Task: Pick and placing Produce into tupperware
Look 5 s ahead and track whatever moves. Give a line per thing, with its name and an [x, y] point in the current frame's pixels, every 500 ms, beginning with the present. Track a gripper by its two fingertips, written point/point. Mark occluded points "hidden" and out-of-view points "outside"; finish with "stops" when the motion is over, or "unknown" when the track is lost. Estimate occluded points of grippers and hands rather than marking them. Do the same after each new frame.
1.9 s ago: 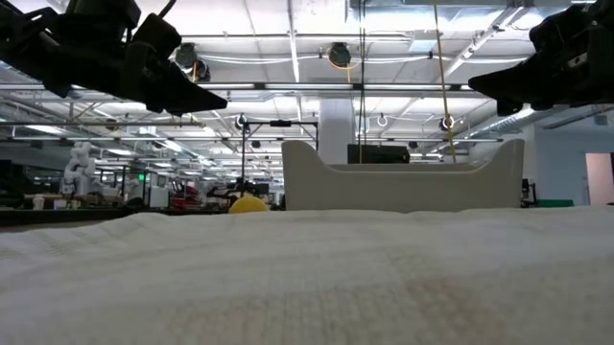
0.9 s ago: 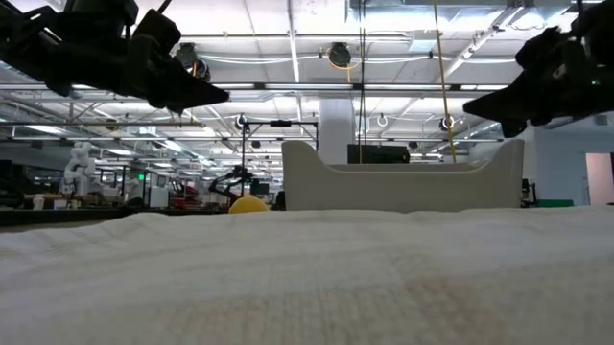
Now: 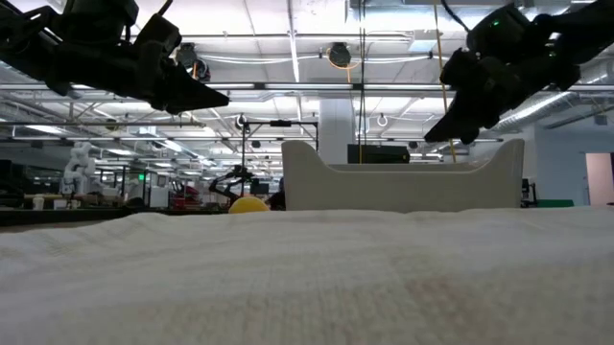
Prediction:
robot's left gripper: [230, 100]/[230, 100] [229, 105]/[229, 104] [229, 105]/[229, 104] [229, 105]/[229, 104] [229, 105]/[229, 104] [228, 109]/[228, 108] stops
robot's right gripper: [427, 136]/[427, 136] [425, 163]/[424, 166] [432, 168]/[426, 174] [438, 183]/[426, 182] [431, 181]/[419, 180] [425, 197]/[412, 194] [422, 208]/[409, 205] [422, 223]/[410, 220] [419, 223]/[414, 222] [408, 193]/[404, 193] [409, 164]/[405, 165]

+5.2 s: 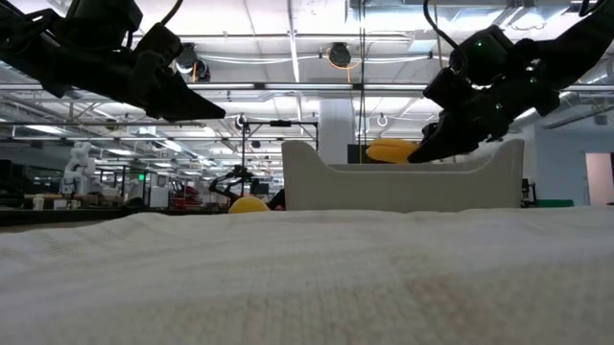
yellow banana bunch: [395, 152] [386, 122] [390, 98] [397, 76] [376, 95] [372, 117] [376, 132] [371, 127] [366, 121] [363, 121] [370, 142]
robot's right gripper: [408, 156]/[404, 158] [396, 123]/[392, 126] [401, 103]/[396, 107] [415, 83]/[407, 89] [394, 102]/[385, 111] [391, 124]/[382, 134] [397, 142]/[386, 152] [388, 149]/[378, 159] [394, 158]/[384, 165] [390, 128]/[382, 135] [394, 142]/[387, 150]

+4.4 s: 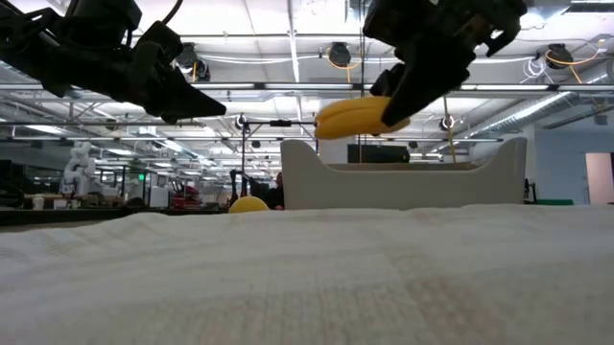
yellow banana bunch: [362, 117] [368, 138] [375, 159] [384, 174] [390, 176] [382, 175] [375, 176] hidden hidden hidden hidden
robot's right gripper: [388, 126]/[379, 132] [392, 140]/[385, 148] [397, 171]/[388, 176] [409, 186]/[400, 190] [413, 184]/[402, 190] [400, 183]/[389, 187] [389, 183]/[378, 183] [387, 201]/[376, 200] [387, 204]/[372, 203] [382, 158]/[367, 162] [361, 129]/[361, 129]

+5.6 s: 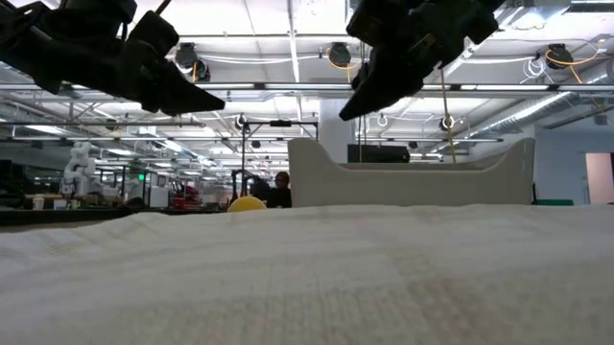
robot's left gripper: [226, 104]/[226, 103] [216, 88]/[216, 88] [214, 88]/[214, 88] [214, 89]/[214, 89] [213, 94]/[213, 94] [212, 98]/[212, 98] [209, 90]/[209, 90] [193, 79]/[193, 79] stops
robot's right gripper: [350, 113]/[350, 114] [389, 60]/[389, 60] [424, 56]/[424, 56] [431, 73]/[431, 73] [433, 89]/[433, 89] [435, 89]/[435, 89] [440, 82]/[440, 82] [445, 80]/[445, 80] stops

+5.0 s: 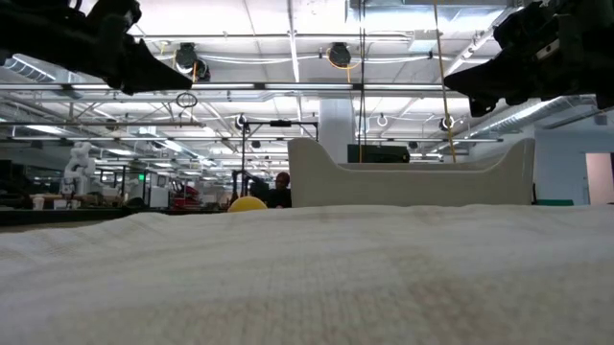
robot's left gripper: [193, 83]/[193, 82] [215, 78]/[215, 78] [257, 73]/[257, 73] [261, 94]/[261, 94] [263, 123]/[260, 122] [266, 124]/[257, 117] [267, 137]/[253, 121] [268, 180]/[249, 174] [271, 190]/[252, 186] [265, 210]/[246, 209] [266, 217]/[246, 218]
robot's right gripper: [445, 81]/[445, 81] [445, 80]/[445, 80] [445, 80]/[445, 80] [445, 82]/[445, 82] [445, 83]/[445, 83] [445, 83]/[445, 83] [445, 87]/[445, 87] [446, 92]/[446, 92] stops

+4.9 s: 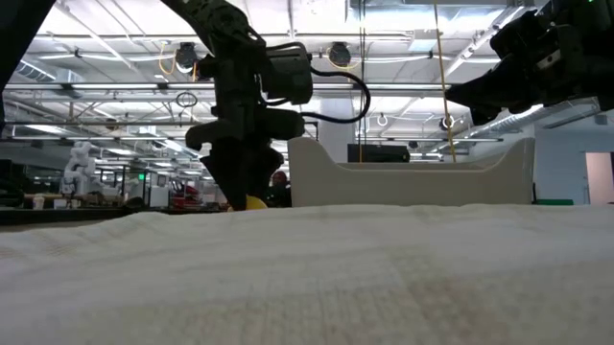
yellow lemon: [248, 213] [248, 213] [249, 213] [250, 210] [274, 176] [313, 124] [351, 77] [374, 102] [385, 124] [393, 131] [401, 149]
robot's left gripper: [265, 217]/[245, 218] [261, 226]/[240, 228] [262, 225]/[245, 227] [261, 223]/[246, 227] [274, 184]/[261, 186] [318, 131]/[308, 128] [360, 90]/[341, 89] [396, 117]/[378, 123] [402, 132]/[383, 137] [422, 128]/[417, 126] [425, 153]/[424, 147]

